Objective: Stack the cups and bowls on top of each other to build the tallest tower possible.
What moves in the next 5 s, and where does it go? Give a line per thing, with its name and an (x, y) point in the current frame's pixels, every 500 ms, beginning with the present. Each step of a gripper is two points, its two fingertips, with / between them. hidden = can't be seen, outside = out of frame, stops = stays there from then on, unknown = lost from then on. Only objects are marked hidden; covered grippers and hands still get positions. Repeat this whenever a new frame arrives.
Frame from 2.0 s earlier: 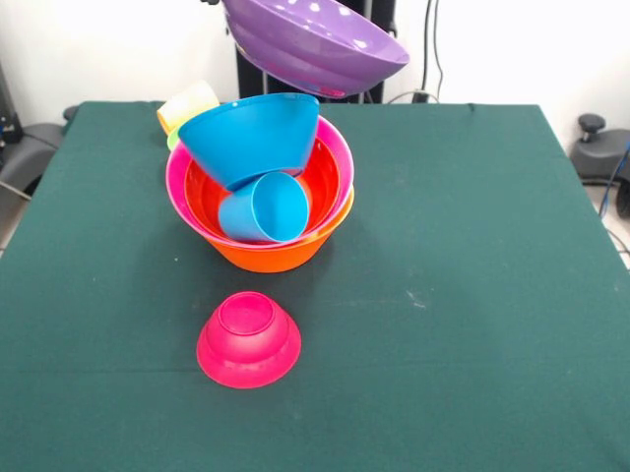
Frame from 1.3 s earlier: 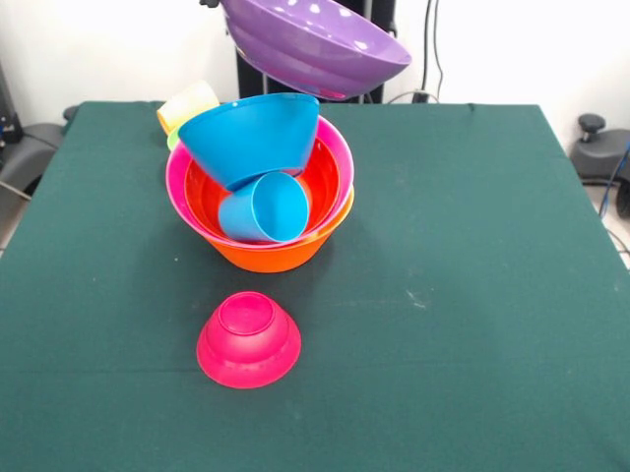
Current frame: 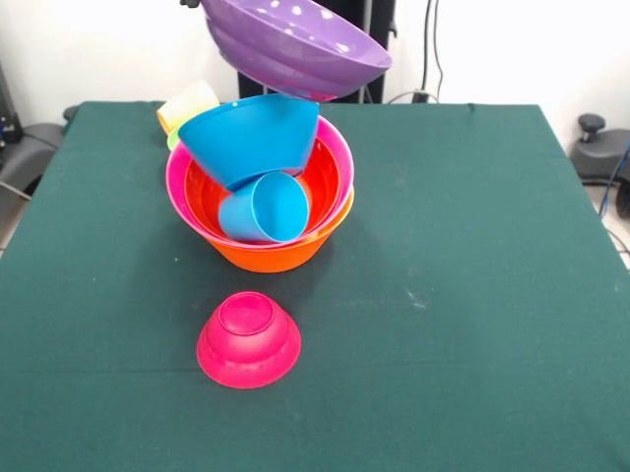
purple bowl: (294, 43) (289, 45) (288, 46) (294, 58) (299, 72) (305, 82) (306, 85) (301, 85) (300, 85) (299, 85) (291, 82)
gripper: (206, 0)/(206, 0) (202, 3)/(202, 3) (201, 4)/(201, 4) (208, 17)/(208, 17) (217, 47)/(217, 47) (223, 58)/(223, 58) (223, 62)/(223, 62) (218, 62)/(218, 62) (216, 63)/(216, 63) stops

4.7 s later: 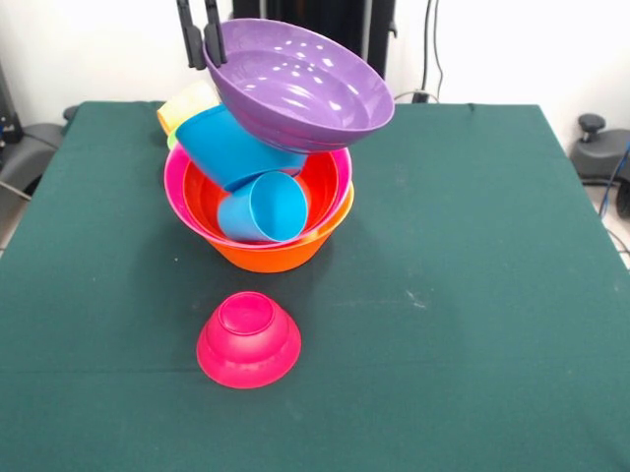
purple bowl: (298, 85) (285, 80) (251, 42) (249, 40) (273, 54) (286, 65) (288, 66) (297, 69) (343, 95) (348, 109) (348, 110)
blue bowl: (247, 140) (246, 140) (246, 140) (252, 139) (265, 138) (274, 137) (276, 137) (280, 137) (312, 141) (318, 148) (317, 148)
gripper: (214, 63)/(214, 63) (203, 58)/(203, 58) (171, 17)/(171, 17) (178, 9)/(178, 9) (214, 32)/(214, 32) (226, 38)/(226, 38) (224, 39)/(224, 39) (237, 42)/(237, 42) (275, 71)/(275, 71) (282, 87)/(282, 87) (280, 89)/(280, 89)

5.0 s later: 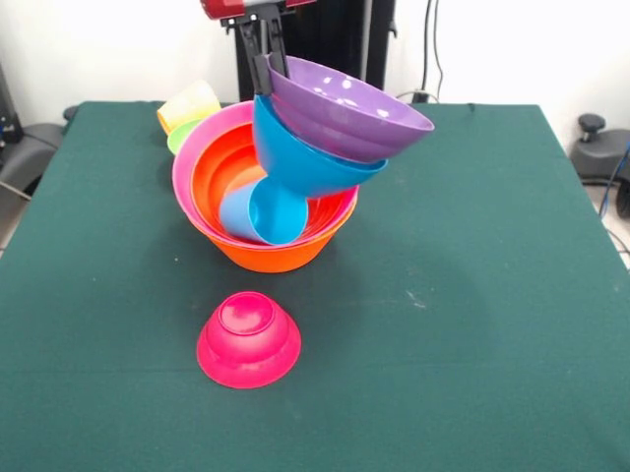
purple bowl: (348, 110) (304, 90) (253, 71) (270, 74) (283, 76) (282, 78) (253, 78) (199, 99) (81, 193) (37, 199) (56, 196)
blue bowl: (317, 148) (320, 154) (322, 158) (325, 159) (326, 159) (324, 155) (309, 146) (294, 139) (279, 138) (257, 139) (256, 139)
gripper: (281, 89)/(281, 89) (219, 60)/(219, 60) (165, 51)/(165, 51) (191, 54)/(191, 54) (203, 55)/(201, 55) (226, 49)/(180, 60) (226, 49)/(180, 60) (220, 45)/(174, 55) (219, 42)/(173, 51) (222, 41)/(175, 50) (228, 41)/(181, 51)

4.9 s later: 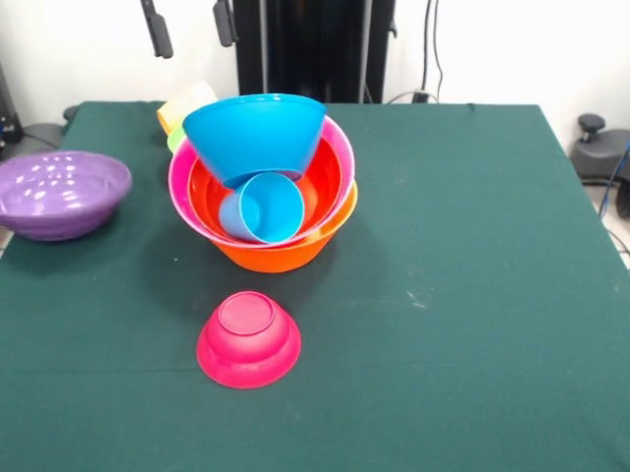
purple bowl: (53, 195) (65, 204) stops
gripper: (227, 41)/(179, 51) (252, 45)/(205, 55) (339, 59)/(294, 71) (432, 65)/(386, 79) (429, 70)/(382, 83) (435, 104)/(384, 117) (468, 134)/(409, 150) (440, 154)/(373, 174) (384, 185)/(316, 205) (310, 211)/(245, 229) (244, 213)/(184, 227)

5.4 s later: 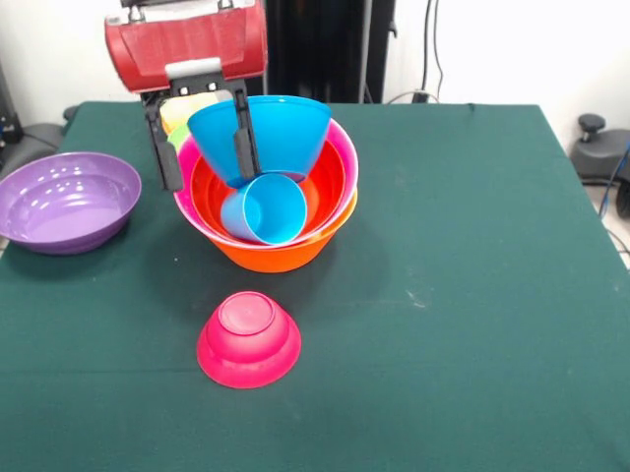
gripper: (247, 174)/(190, 184) (249, 170)/(192, 179) (260, 182)/(205, 191) (290, 222)/(241, 232) (276, 244)/(231, 253) (279, 239)/(236, 249) (280, 193)/(240, 202) (287, 183)/(248, 192) (299, 189)/(260, 198) (306, 210)/(268, 219) (294, 233)/(286, 235)

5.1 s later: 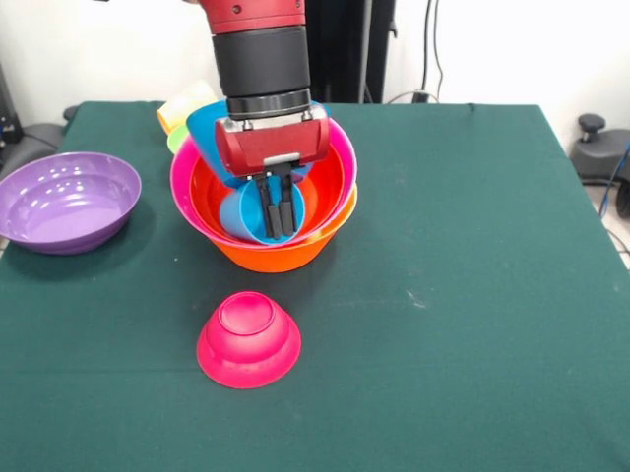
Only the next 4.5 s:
gripper: (291, 234)/(288, 234) (296, 235)/(277, 239) (304, 233)/(264, 241) (294, 228)/(254, 236) (252, 191)/(205, 200) (264, 175)/(202, 185) (382, 207)/(325, 219) (333, 183)/(289, 189) (296, 174)/(251, 178) (286, 169)/(242, 172)

